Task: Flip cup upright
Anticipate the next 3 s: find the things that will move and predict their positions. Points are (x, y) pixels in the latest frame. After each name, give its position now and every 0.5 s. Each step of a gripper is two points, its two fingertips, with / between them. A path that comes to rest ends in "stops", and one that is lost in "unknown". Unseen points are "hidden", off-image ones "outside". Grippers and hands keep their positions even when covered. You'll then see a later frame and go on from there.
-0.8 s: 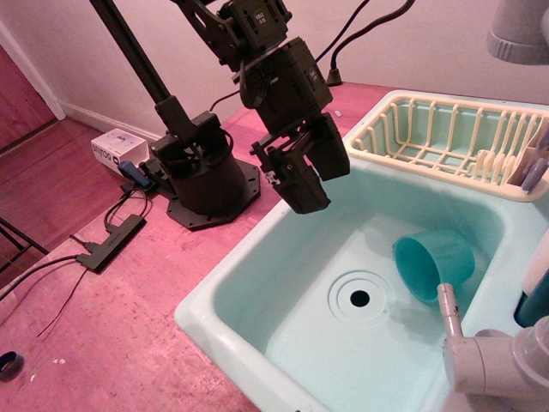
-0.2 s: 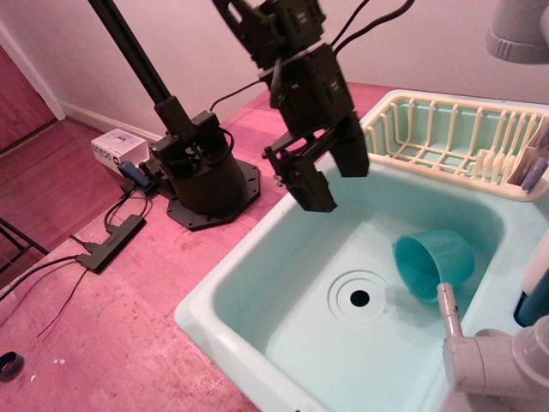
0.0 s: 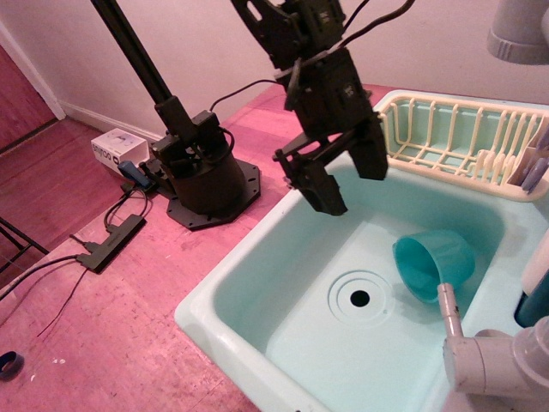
teal plastic cup: (434, 264) (434, 264) (434, 264) (435, 266) (402, 283) (384, 306) (374, 307)
black robot gripper: (336, 213)/(374, 178) (365, 236)/(407, 201) (408, 258)/(450, 220) (436, 264)/(466, 236) (431, 270)/(443, 263) (412, 294)/(426, 281) (391, 292)/(426, 263)

